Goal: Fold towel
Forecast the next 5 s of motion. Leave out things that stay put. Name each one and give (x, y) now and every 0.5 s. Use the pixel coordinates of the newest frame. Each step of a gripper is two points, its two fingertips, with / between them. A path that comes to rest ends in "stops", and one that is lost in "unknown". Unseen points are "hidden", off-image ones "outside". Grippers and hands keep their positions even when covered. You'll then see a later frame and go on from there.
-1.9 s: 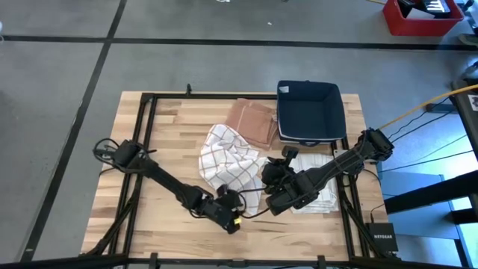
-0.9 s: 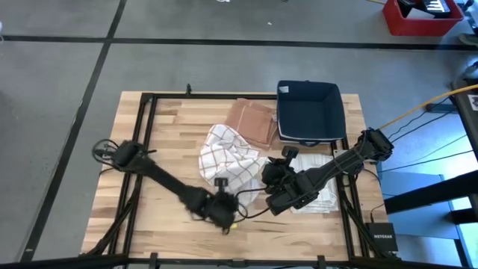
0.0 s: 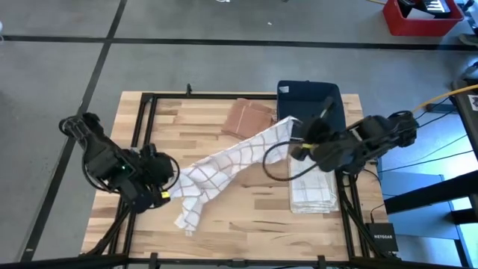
white checkered towel: (224, 168) (224, 176) (223, 181) (223, 182) (223, 182) (223, 182) (224, 181) (226, 179) (226, 181) (224, 187) (221, 193)
robot's left gripper: (177, 173)/(177, 173) (168, 194)/(168, 195) (166, 194)/(168, 198) (189, 180)/(193, 189) (245, 172)/(247, 184) (249, 171)/(251, 181) (251, 169)/(253, 178) (244, 177)/(244, 177) (218, 212)/(218, 212) (218, 235)/(218, 236) (217, 236)/(217, 236)
robot's right gripper: (290, 118)/(290, 118) (287, 143)/(287, 143) (277, 150)/(278, 150) (271, 158)/(271, 158) (256, 168)/(256, 168) (252, 172)/(252, 172) (252, 176)/(252, 176) (260, 173)/(261, 168) (270, 187)/(271, 177) (254, 189)/(255, 181) (248, 190)/(247, 183)

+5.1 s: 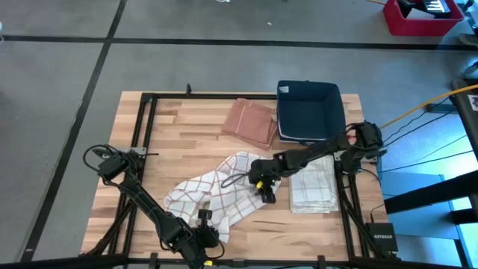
white checkered towel: (222, 193) (226, 195) (227, 199) (227, 199) (228, 199) (228, 200) (228, 200) (227, 201) (225, 204) (223, 207) (223, 208)
robot's left gripper: (217, 235)/(217, 236) (216, 234)/(216, 234) (217, 234)/(217, 234) (217, 234)/(217, 234) (217, 234)/(217, 234) (217, 234)/(217, 234) (217, 234)/(217, 234) (215, 235)/(215, 236) (195, 222)/(195, 222) (195, 216)/(195, 216) (195, 216)/(195, 216)
robot's right gripper: (255, 195)/(253, 188) (275, 224)/(273, 216) (277, 216)/(275, 207) (276, 185)/(276, 177) (275, 190)/(274, 183) (276, 191)/(275, 183) (274, 191)/(274, 187) (272, 189)/(272, 188) (276, 197)/(276, 196) (283, 222)/(283, 216) (278, 222)/(278, 214)

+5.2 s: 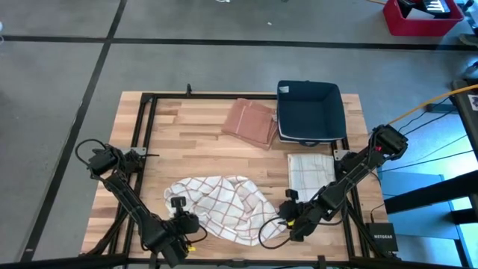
white checkered towel: (223, 208) (223, 208) (223, 208) (223, 204) (226, 183) (226, 154) (221, 123) (216, 98) (211, 85) (209, 84) (216, 112)
robot's left gripper: (195, 216)/(195, 216) (195, 216)/(195, 216) (196, 215)/(196, 215) (196, 211)/(196, 211) (177, 165)/(177, 165) (149, 119)/(149, 119) (129, 87)/(129, 87) (116, 60)/(116, 61) (106, 49)/(106, 50) (96, 37)/(96, 37) (120, 73)/(120, 73)
robot's right gripper: (278, 223)/(277, 215) (275, 227)/(275, 221) (269, 220)/(269, 219) (271, 198)/(271, 198) (298, 141)/(299, 141) (316, 101)/(317, 100) (325, 65)/(326, 65) (326, 40)/(326, 40) (324, 28)/(324, 27) (323, 9)/(324, 9) (313, 49)/(314, 48)

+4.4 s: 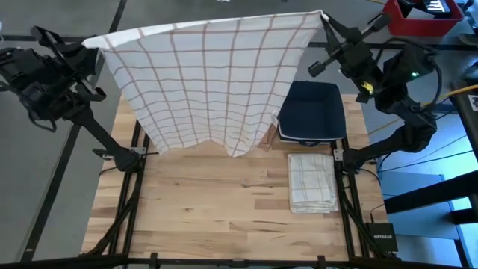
white checkered towel: (208, 78) (214, 107) (217, 140) (211, 180) (220, 177) (222, 171) (209, 162) (201, 165) (199, 165) (197, 163) (197, 160)
robot's left gripper: (96, 38)/(96, 38) (112, 59)/(112, 59) (133, 148)/(133, 148) (82, 184)/(82, 185) (100, 150)/(100, 150) (135, 137)/(135, 138) (143, 124)/(143, 125) (143, 112)/(143, 113) (147, 112)/(147, 112) (146, 104)/(146, 104) (139, 93)/(139, 93)
robot's right gripper: (326, 10)/(327, 9) (314, 37)/(315, 36) (316, 109)/(317, 108) (339, 139)/(340, 138) (353, 86)/(354, 86) (317, 84)/(318, 84) (298, 92)/(298, 91) (274, 105)/(275, 104) (263, 97)/(264, 96) (245, 92)/(246, 91) (243, 77)/(243, 76)

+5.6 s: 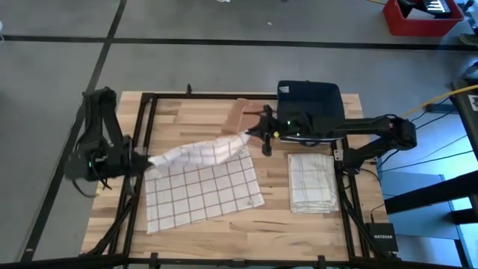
white checkered towel: (202, 183) (203, 185) (204, 186) (213, 202) (218, 212) (217, 209) (216, 172) (215, 136) (234, 134) (235, 140) (233, 165)
robot's left gripper: (158, 159)/(158, 159) (160, 196)/(160, 196) (160, 210)/(160, 211) (153, 207)/(153, 207) (150, 201)/(150, 201) (145, 182)/(145, 182) (123, 140)/(123, 140) (106, 102)/(106, 102) (129, 113)/(129, 114) (145, 119)/(145, 120) (167, 159)/(167, 159)
robot's right gripper: (245, 132)/(245, 132) (249, 168)/(249, 168) (256, 181)/(256, 181) (272, 204)/(272, 204) (287, 212)/(287, 212) (284, 205)/(285, 205) (274, 159)/(275, 159) (328, 86)/(328, 86) (339, 80)/(340, 80) (330, 96)/(330, 95) (307, 139)/(307, 139)

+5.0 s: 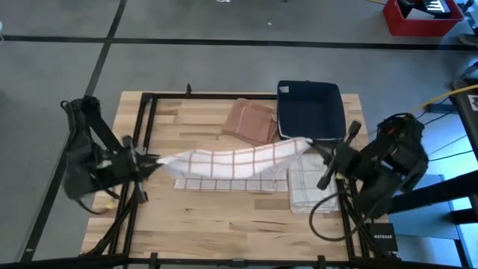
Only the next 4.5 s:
white checkered towel: (233, 165) (233, 179) (231, 185) (230, 187) stops
robot's left gripper: (167, 159)/(167, 159) (185, 183)/(185, 184) (187, 187)/(188, 189) (188, 187)/(189, 193) (183, 217)/(184, 223) (192, 229)/(192, 234) (192, 226)/(192, 231) (193, 224)/(192, 235) (193, 221)/(193, 230) (193, 220)/(193, 225)
robot's right gripper: (307, 139)/(307, 139) (284, 174)/(284, 174) (275, 179)/(276, 179) stops

